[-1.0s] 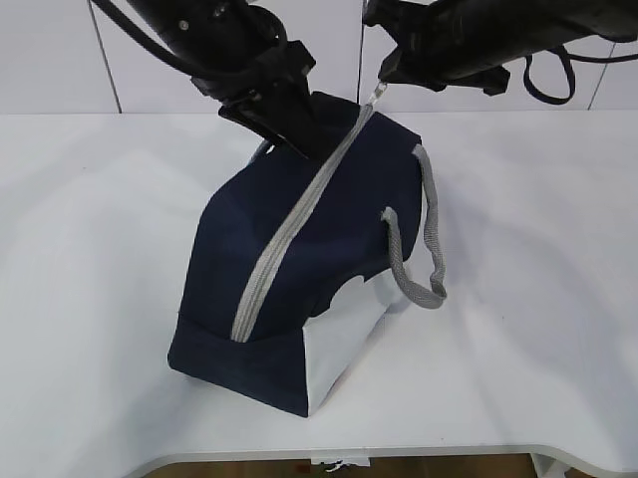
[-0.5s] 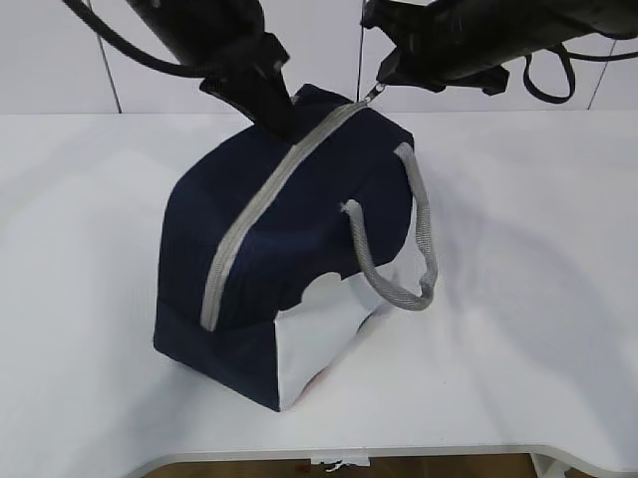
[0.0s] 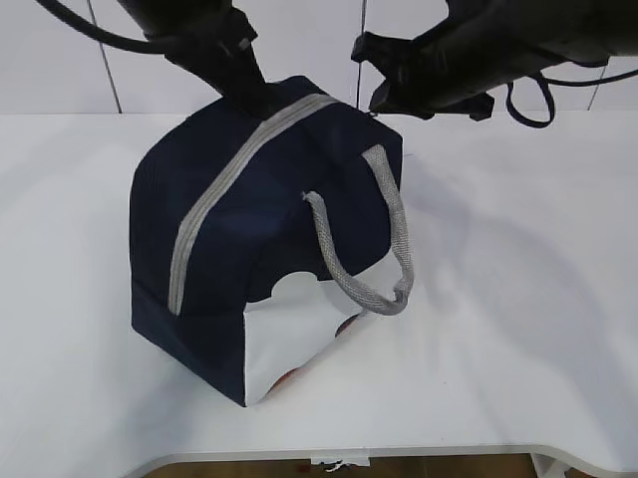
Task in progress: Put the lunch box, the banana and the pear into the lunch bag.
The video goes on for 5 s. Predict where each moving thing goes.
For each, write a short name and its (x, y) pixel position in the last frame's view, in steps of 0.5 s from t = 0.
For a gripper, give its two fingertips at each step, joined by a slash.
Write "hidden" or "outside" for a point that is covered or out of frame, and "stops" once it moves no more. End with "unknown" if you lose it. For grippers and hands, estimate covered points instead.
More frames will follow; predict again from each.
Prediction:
navy lunch bag with grey zipper and handles: (262, 234) (254, 233) (246, 231) (242, 233) (245, 238) (247, 243) (247, 249) (246, 255) stops
robot's left gripper: (261, 99)/(261, 99) (250, 81)/(250, 81) (245, 82)/(245, 82) (246, 93)/(246, 93) (246, 95)/(246, 95) (247, 98)/(247, 98) (243, 101)/(247, 102) (213, 92)/(244, 100) (144, 14)/(182, 22) outside outside
robot's right gripper: (382, 105)/(382, 105) (375, 149)/(375, 149) (374, 163)/(374, 163) (374, 172)/(374, 173) (367, 173)/(384, 179) (379, 138)/(410, 144) (441, 117)/(477, 115) (466, 81)/(504, 77) (498, 52)/(540, 49) (631, 101)/outside outside

